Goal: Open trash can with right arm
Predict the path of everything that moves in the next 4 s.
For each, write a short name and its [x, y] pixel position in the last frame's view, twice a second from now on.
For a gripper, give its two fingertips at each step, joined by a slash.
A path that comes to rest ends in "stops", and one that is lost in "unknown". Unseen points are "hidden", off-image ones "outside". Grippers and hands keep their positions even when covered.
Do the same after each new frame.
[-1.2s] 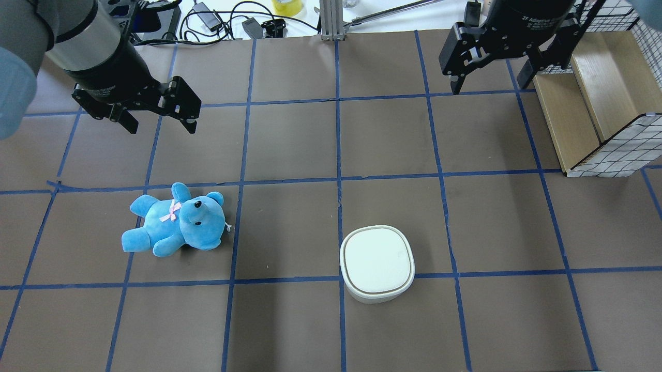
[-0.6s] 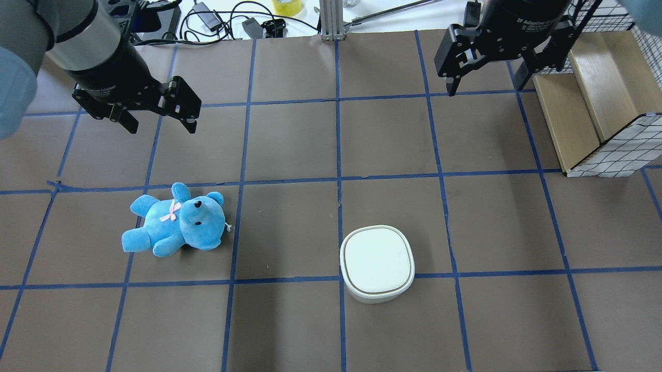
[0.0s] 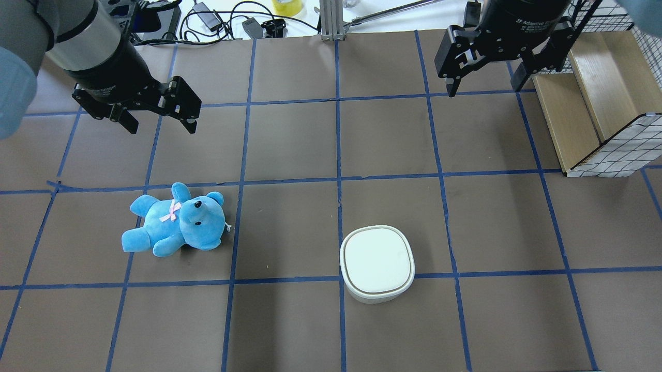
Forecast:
white trash can lid: [376, 259] [376, 259] [376, 259] [376, 259] [376, 259] [372, 259] [362, 257] stops
robot's right gripper: [439, 96]/[498, 94] [392, 157]/[419, 158] [378, 223]/[378, 223] [384, 253]/[384, 253] [383, 258]/[383, 258] [381, 253]/[381, 253] [363, 214]/[396, 215] [409, 108]/[470, 111] [455, 93]/[514, 93]

